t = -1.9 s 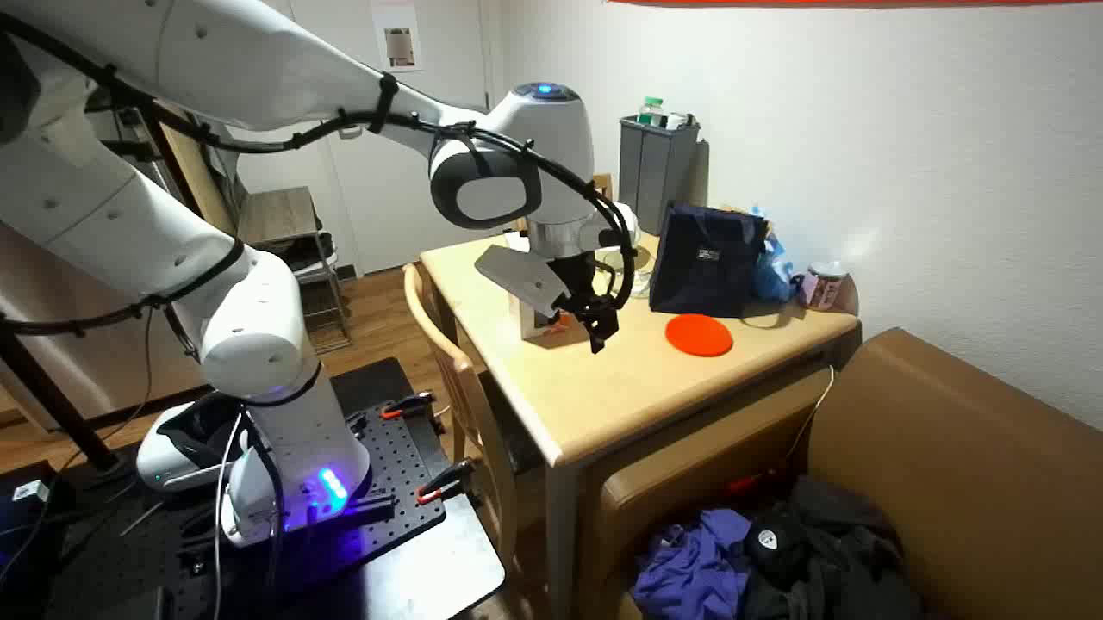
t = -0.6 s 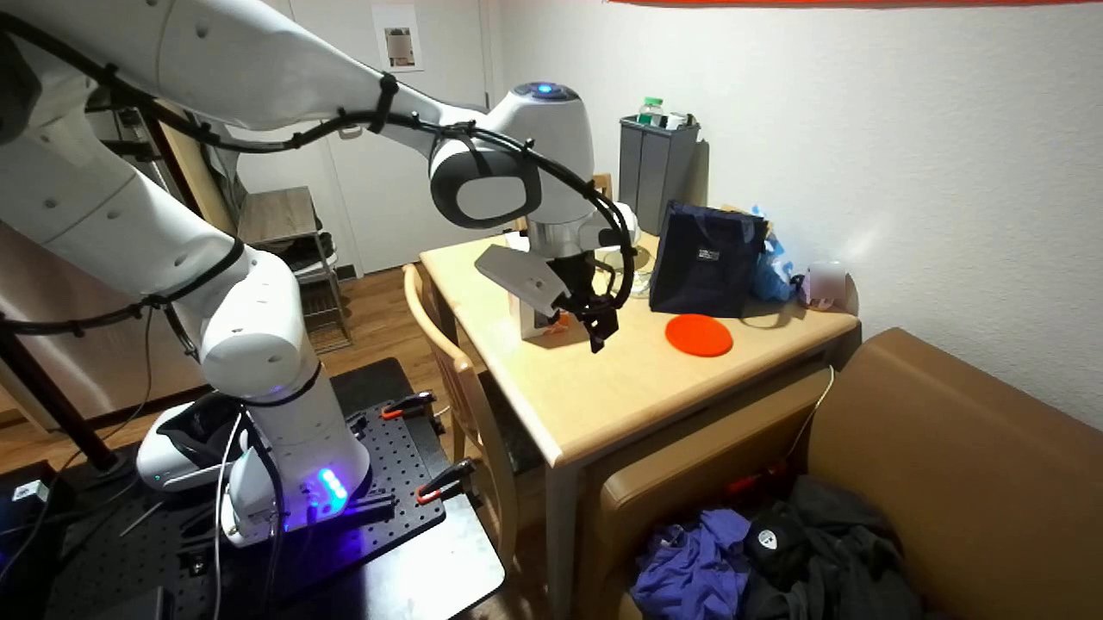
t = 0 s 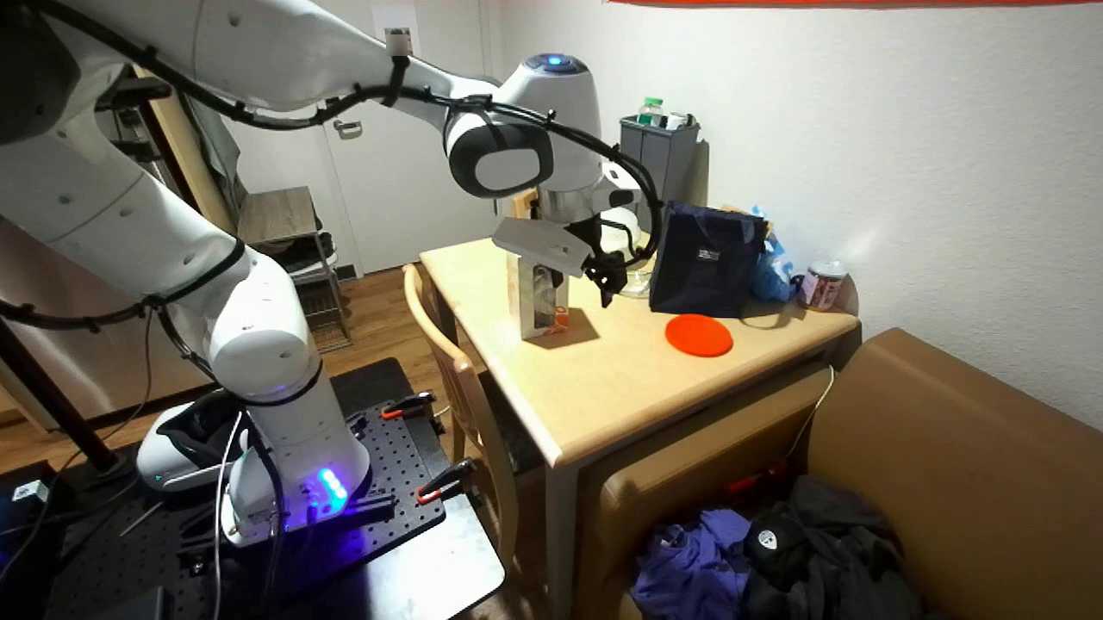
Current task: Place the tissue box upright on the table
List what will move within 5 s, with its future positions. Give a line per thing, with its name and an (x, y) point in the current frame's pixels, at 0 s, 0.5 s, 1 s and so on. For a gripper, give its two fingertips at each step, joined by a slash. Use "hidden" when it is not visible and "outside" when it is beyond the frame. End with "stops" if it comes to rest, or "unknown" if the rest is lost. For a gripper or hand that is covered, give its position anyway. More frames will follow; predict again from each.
gripper: (606, 303)/(561, 286) (612, 283)/(565, 267) (585, 287)/(547, 259) (593, 296)/(558, 265) (588, 282)/(556, 250) (580, 243)/(555, 209) (576, 245)/(552, 210) (577, 256)/(554, 221) (563, 271)/(553, 231) (538, 274)/(535, 235) (538, 276)/(534, 236)

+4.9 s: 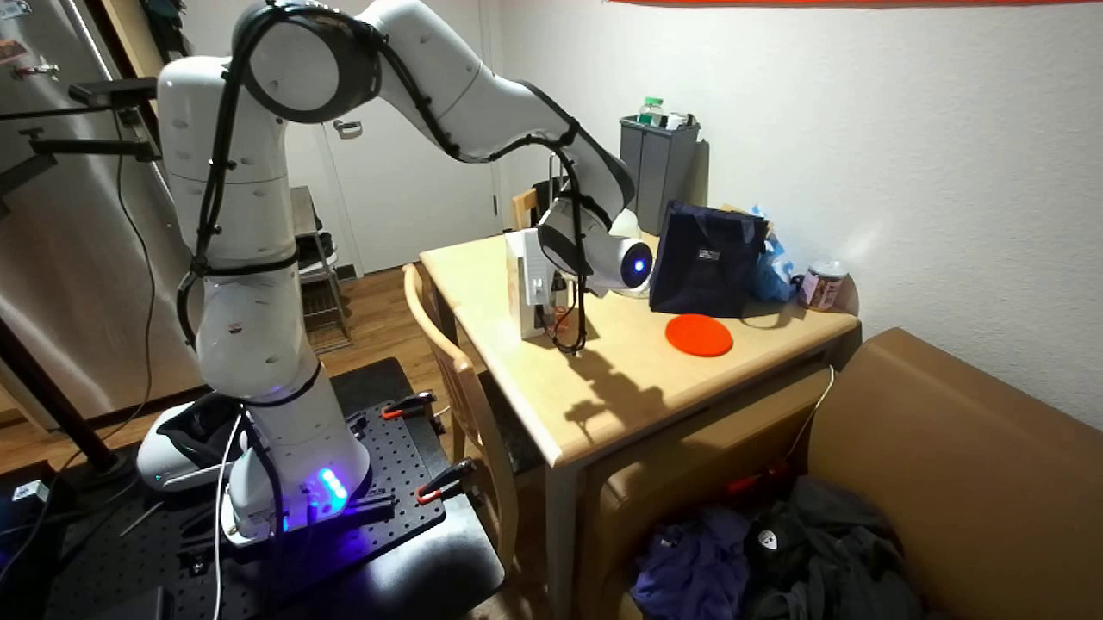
floral tissue box: (538, 282) (538, 282) (538, 282) (540, 281) (544, 283) (552, 288) (560, 289) (561, 299) (552, 324) (558, 317) (564, 309)
gripper: (537, 275)/(533, 235) (540, 283)/(536, 245) (545, 291)/(538, 254) (551, 281)/(542, 244) (553, 278)/(543, 244) (550, 265)/(545, 248) (554, 255)/(551, 246) (534, 242)/(534, 242) (527, 291)/(527, 291) (526, 286)/(526, 286) (532, 268)/(532, 268)

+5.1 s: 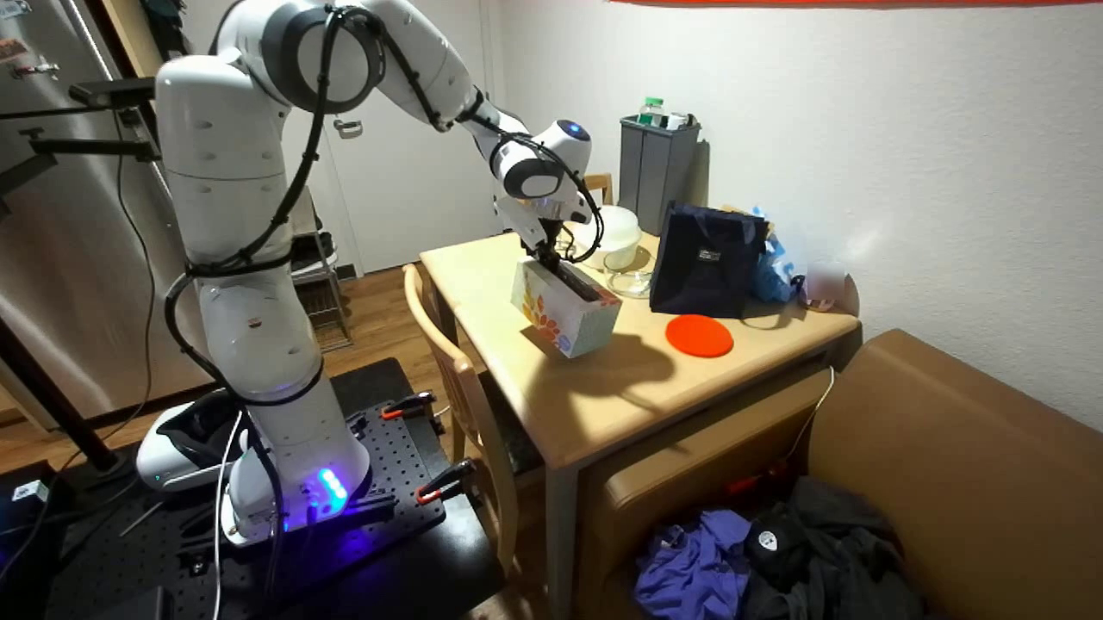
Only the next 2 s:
floral tissue box: (565, 307) (576, 317) (586, 317) (588, 320) (574, 320)
gripper: (532, 268)/(532, 268) (543, 281)/(543, 281) (554, 283)/(554, 283) (556, 286)/(553, 283) (553, 275)/(535, 262)

